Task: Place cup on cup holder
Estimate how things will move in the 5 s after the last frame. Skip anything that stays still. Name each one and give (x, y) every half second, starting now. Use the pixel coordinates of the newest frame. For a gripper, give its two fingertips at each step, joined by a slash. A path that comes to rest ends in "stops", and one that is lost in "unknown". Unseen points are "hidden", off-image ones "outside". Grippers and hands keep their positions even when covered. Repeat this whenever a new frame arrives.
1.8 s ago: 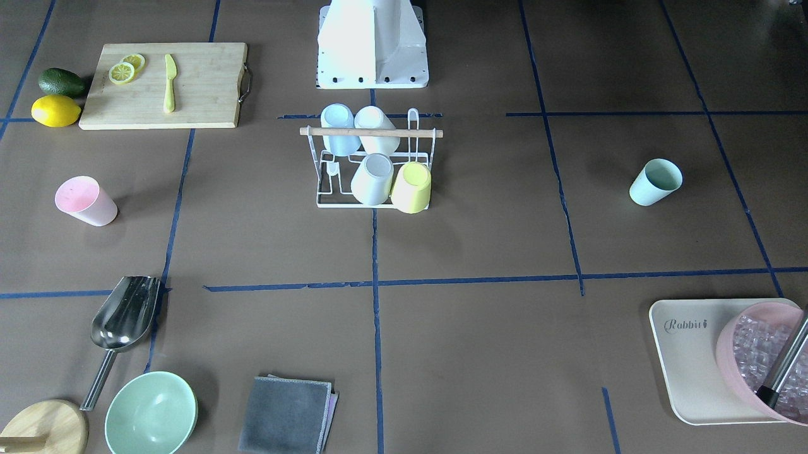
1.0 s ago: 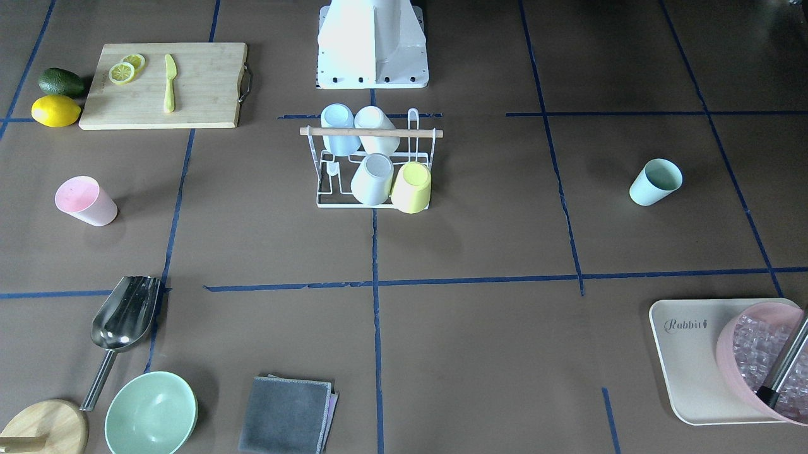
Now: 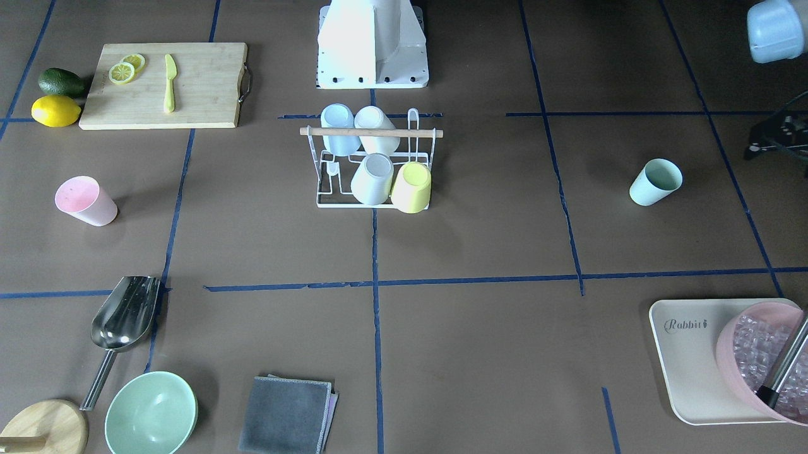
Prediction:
robot's left gripper: (784, 176)/(729, 158) (698, 194)/(653, 173) (686, 216)/(642, 200) (688, 223)/(644, 210) (685, 215)/(643, 205) (687, 200)/(644, 193) (678, 191)/(636, 185) (677, 183)/(634, 178) (675, 178)/(633, 174) (669, 176)/(637, 172) (676, 180)/(644, 176)
robot's right gripper: outside outside (43, 239)/outside (86, 237)/(38, 238) (101, 228)/(54, 227) (107, 220)/(60, 219) (106, 217)/(60, 216) (108, 216)/(63, 215) (112, 212)/(68, 211) (119, 208)/(75, 208) (118, 205)/(86, 205)

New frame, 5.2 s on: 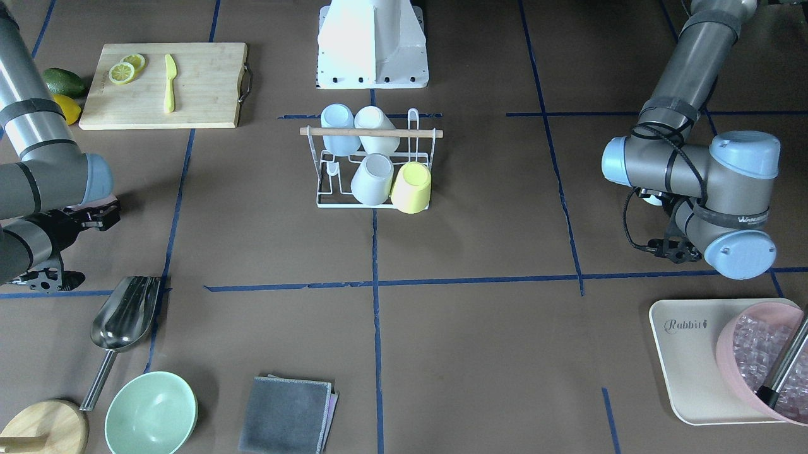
pink cup: hidden (59, 192) (69, 198) (85, 209) (107, 225) (128, 237) (154, 223) (202, 198) (250, 180) (296, 166) (343, 151)
mint green cup: (656, 180) (633, 180) (611, 185) (590, 193) (520, 155) (452, 114) (424, 91) (419, 79) (416, 82) (414, 91) (412, 100)
robot's left gripper: (672, 182)/(639, 176) (648, 185)/(613, 170) (628, 194)/(594, 170) (591, 216)/(558, 188) (511, 188)/(485, 155) (449, 146)/(433, 111) (405, 106)/(393, 76) (406, 97)/(398, 72) (404, 106)/(395, 80) (400, 115)/(390, 90) (402, 122)/(392, 97)
robot's right gripper: (118, 204)/(86, 204) (100, 205)/(66, 209) (103, 206)/(67, 217) (123, 220)/(90, 239) (142, 227)/(113, 257) (159, 225)/(133, 263) (181, 215)/(152, 257) (252, 179)/(226, 222) (320, 143)/(299, 186) (357, 148)/(337, 184) (373, 138)/(357, 170)

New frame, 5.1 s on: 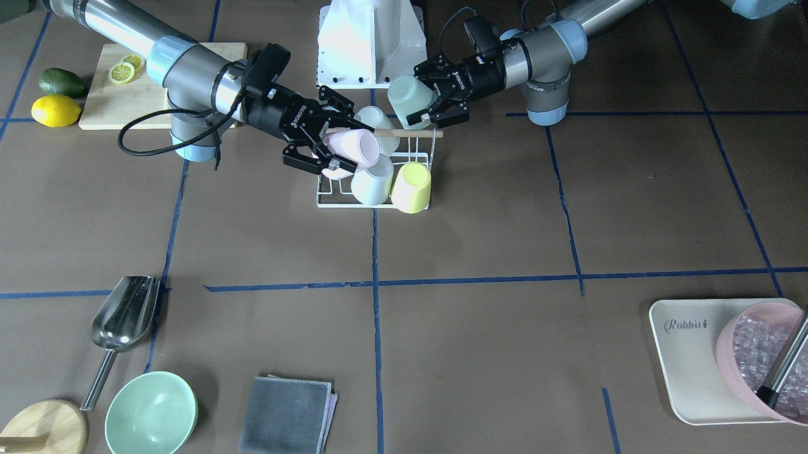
pink cup: (350, 149) (345, 151) (341, 154) (336, 164) (331, 173) stops
mint green cup: (412, 101) (412, 114) (412, 127) stops
robot's left gripper: (403, 123)/(392, 98) (415, 123)/(400, 88) (415, 110)/(399, 75) (437, 100)/(411, 64) (482, 115)/(439, 77) (557, 143)/(502, 113) (603, 163)/(548, 142) (657, 175)/(603, 157) (736, 176)/(684, 166) outside/(764, 172) outside
robot's right gripper: (375, 137)/(359, 168) (369, 139)/(354, 170) (365, 139)/(350, 170) (364, 132)/(350, 162) (355, 126)/(336, 168) (344, 147)/(321, 191) (335, 180)/(305, 226) (305, 206)/(268, 252) (242, 227)/(194, 269) (199, 238)/(143, 270) (174, 232)/(119, 260)

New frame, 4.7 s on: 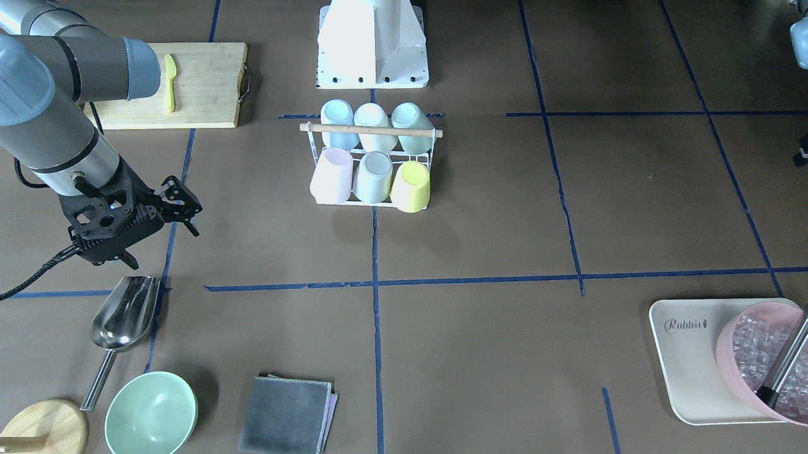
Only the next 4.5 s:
robot's left gripper: outside/(795, 165) outside outside outside outside outside outside stops
robot's right gripper: (194, 236)/(138, 267) (152, 234)/(97, 260) (46, 223)/outside outside outside outside outside stops

